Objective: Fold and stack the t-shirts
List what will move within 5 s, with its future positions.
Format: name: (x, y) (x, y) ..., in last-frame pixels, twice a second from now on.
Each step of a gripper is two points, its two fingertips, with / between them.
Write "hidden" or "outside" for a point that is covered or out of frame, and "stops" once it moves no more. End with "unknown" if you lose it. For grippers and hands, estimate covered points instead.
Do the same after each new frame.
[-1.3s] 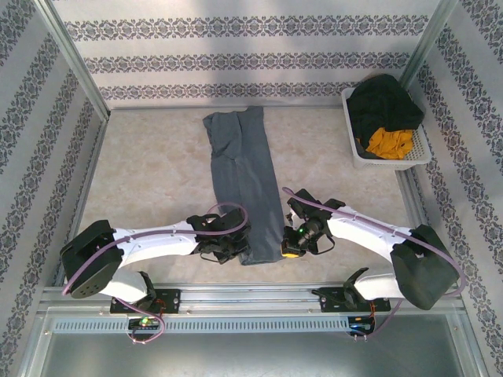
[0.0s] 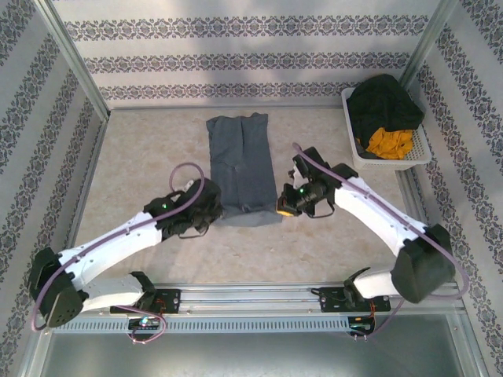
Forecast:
gray t-shirt: (243, 172) (242, 166) (241, 164) (241, 163) (240, 159) (239, 152) (239, 181) (242, 203) (240, 186) (240, 180) (236, 175)
robot's left gripper: (218, 210)/(218, 210) (212, 173)/(213, 172) (207, 167)/(215, 159) (204, 209)/(212, 199) (216, 207)/(218, 204) (217, 184)/(217, 184) (212, 227)/(212, 227) (211, 243)/(211, 243) (207, 185)/(207, 185) (204, 165)/(213, 156) (224, 202)/(235, 190)
robot's right gripper: (279, 211)/(280, 212) (265, 168)/(265, 168) (263, 153)/(273, 159) (274, 194)/(285, 200) (270, 203)/(277, 207) (269, 181)/(269, 181) (274, 225)/(275, 225) (279, 252)/(280, 252) (271, 182)/(272, 183) (262, 150)/(272, 157) (280, 166)/(289, 174)

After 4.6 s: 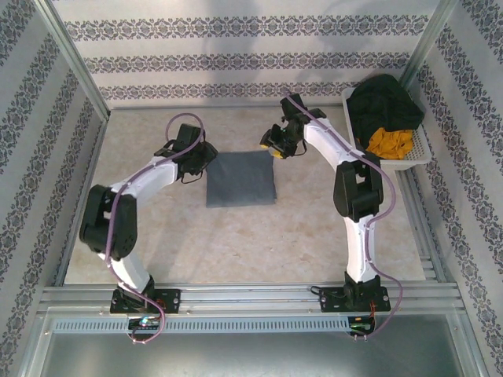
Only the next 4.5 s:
gray t-shirt: (240, 179) (235, 174) (229, 169) (223, 163) (166, 145) (146, 134) stops
robot's left gripper: (203, 163)/(212, 154) (229, 206)/(238, 194) (244, 206)/(248, 193) (227, 185)/(227, 184) (162, 165)/(163, 164) (146, 151)/(146, 150) (139, 154)/(152, 131) (131, 191)/(159, 183) (137, 182)/(165, 177) (141, 174)/(168, 171)
robot's right gripper: (264, 147)/(274, 154) (281, 174)/(290, 184) (292, 185)/(300, 194) (297, 191)/(305, 199) (294, 187)/(302, 194) (292, 180)/(300, 188) (287, 153)/(302, 169) (325, 180)/(353, 188) (329, 174)/(356, 177) (329, 174)/(355, 176)

